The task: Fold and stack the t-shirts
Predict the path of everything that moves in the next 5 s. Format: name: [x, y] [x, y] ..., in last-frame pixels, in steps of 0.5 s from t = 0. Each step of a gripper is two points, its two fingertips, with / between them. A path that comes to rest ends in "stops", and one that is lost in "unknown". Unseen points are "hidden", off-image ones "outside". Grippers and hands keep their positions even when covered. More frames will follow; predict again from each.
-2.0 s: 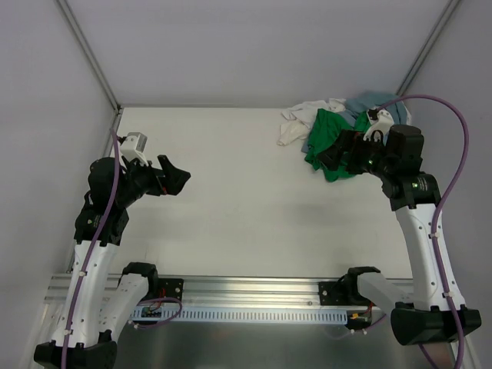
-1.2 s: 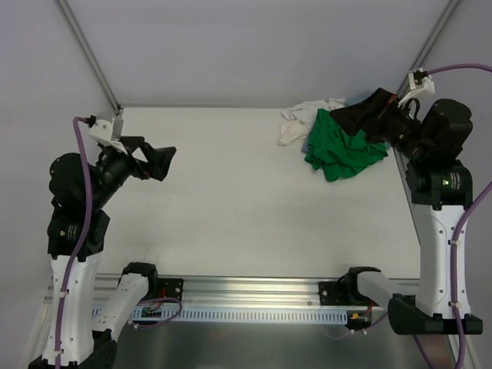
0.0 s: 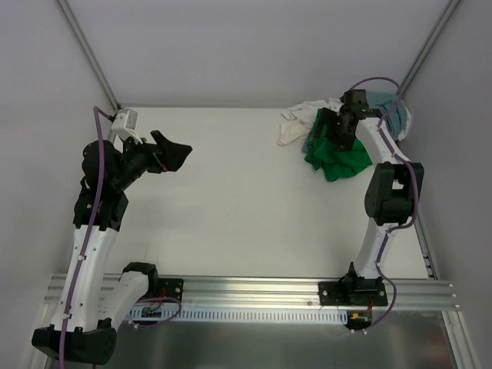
green t-shirt: [342, 148] [342, 148] [343, 148] [347, 149] [337, 158] [304, 160] [282, 170] [288, 209] [292, 236] stops
robot's left gripper: [167, 146]/[190, 146] [166, 142]/[189, 142] [167, 144]/[190, 144] [182, 160]/[202, 158] [232, 175]/[249, 175] [221, 164]/[239, 168] [220, 170]/[239, 172] [220, 162]/[240, 166] [248, 160]/[263, 160] [246, 215]/[258, 224] [276, 204]/[286, 219]
robot's right gripper: [311, 140]/[332, 149] [316, 146]/[316, 146] [340, 140]/[340, 140] [393, 128]/[393, 128] [360, 123]/[360, 123] [304, 65]/[304, 65] [366, 72]/[366, 72] [350, 183]/[350, 183] [356, 216]/[356, 216] [354, 213]/[354, 213] [350, 209]/[350, 209]

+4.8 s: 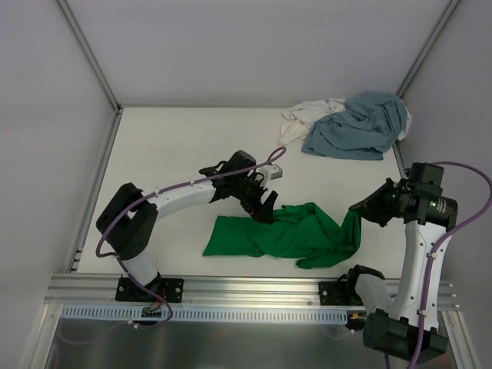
green t-shirt: [290, 236] [290, 236] [290, 236] [289, 232] [266, 174] [228, 175] [213, 192] [242, 188] [258, 184] [251, 168] [249, 152]
robot's left gripper: [262, 208]/[273, 221] [285, 205]/[295, 221] [289, 206]/[290, 207] [282, 194]/[283, 195] [203, 111]/[204, 111] [134, 104]/[135, 104] [40, 135]/[41, 136] [169, 130]/[170, 131] [185, 121]/[186, 121] [178, 120]/[179, 120] [135, 81]/[136, 82]
robot's right gripper: [352, 208]/[352, 208] [348, 207]/[348, 207] [345, 207]/[345, 207] [345, 207]/[345, 207] [375, 133]/[375, 133] [382, 130]/[382, 130] [398, 167]/[398, 167] [387, 140]/[387, 140] [358, 144]/[358, 144] [345, 137]/[345, 137] [392, 90]/[392, 90]

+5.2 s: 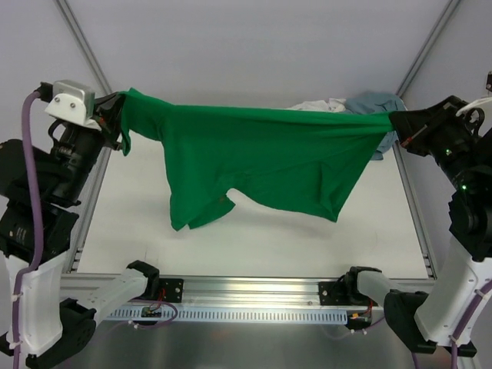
green t-shirt: [257, 153] [234, 169] [255, 190] [253, 203] [251, 204] [254, 201] stops
robot's left gripper: [119, 92]/[121, 92] [73, 108]/[74, 108] [142, 109]/[143, 110] [190, 135]/[190, 136] [189, 135]/[190, 136] [189, 131]/[191, 132] [156, 110]/[185, 113] [154, 119]/[185, 120] [176, 162]/[202, 161] [162, 159]/[183, 149] [179, 154]/[193, 144]
robot's right gripper: [396, 112]/[396, 112] [416, 142]/[416, 142] [387, 128]/[387, 128] [345, 145]/[345, 145] [317, 140]/[317, 140] [316, 124]/[318, 125] [329, 119]/[345, 125] [341, 130]/[361, 137] [330, 159]/[349, 165] [329, 144]/[349, 150] [322, 138]/[341, 145]

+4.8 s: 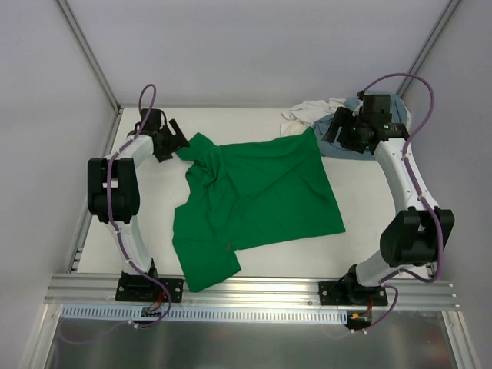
green t-shirt: [254, 201] [254, 201] [254, 201] [254, 201] [254, 201] [238, 189] [233, 185] stops
robot's left gripper: [172, 156]/[188, 146] [177, 151]/[192, 142] [171, 156]/[186, 148] [175, 153]/[187, 146] [184, 147]/[185, 147] [179, 109]/[179, 109] [166, 105]/[187, 96] [160, 106]/[183, 99] [162, 106]/[186, 101] stops
robot's right gripper: [324, 139]/[343, 145] [322, 135]/[341, 142] [321, 134]/[340, 142] [323, 131]/[341, 138] [323, 131]/[342, 139] [323, 132]/[342, 139] [322, 130]/[343, 139] [308, 124]/[326, 133] [300, 126]/[315, 137] [301, 123]/[315, 134] [306, 106]/[320, 118]

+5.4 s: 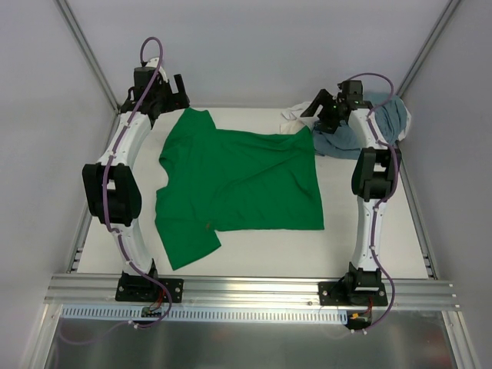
robot's left gripper: [164, 105]/[189, 100] [165, 103]/[189, 99] [165, 104]/[189, 99] [165, 104]/[189, 99] [170, 115]/[191, 110] [175, 123]/[193, 117] [177, 119]/[194, 114] [177, 124]/[193, 116] [178, 131]/[191, 122] [173, 129]/[188, 121] [181, 140]/[197, 132]
robot's right gripper: [302, 116]/[316, 128] [300, 119]/[313, 132] [302, 126]/[308, 132] [304, 130]/[304, 130] [316, 134]/[316, 134] [316, 139]/[316, 139] [316, 140]/[316, 140] [316, 140]/[316, 140] [315, 139]/[315, 139] [313, 138]/[313, 138] [318, 140]/[318, 140]

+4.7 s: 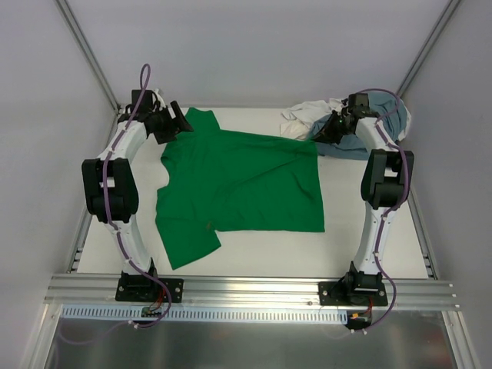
green t-shirt: [233, 185] [239, 184] [239, 183] [239, 183] [239, 183] [239, 184] [238, 196] [237, 203] stops
robot's left gripper: [177, 138]/[192, 129] [181, 140]/[197, 132] [181, 143]/[197, 135] [194, 148]/[210, 141] [206, 167]/[223, 161] [204, 183]/[221, 177] [201, 197]/[218, 190] [199, 195]/[216, 188] [195, 126]/[213, 120] [191, 130]/[210, 124] [190, 125]/[209, 120]
robot's right gripper: [313, 140]/[313, 140] [322, 127]/[322, 127] [311, 124]/[326, 138] [316, 122]/[336, 133] [284, 174]/[304, 184] [283, 177]/[303, 187] [285, 192]/[305, 203] [288, 189]/[309, 199] [304, 130]/[324, 140] [316, 150]/[334, 163] [312, 152]/[328, 165]

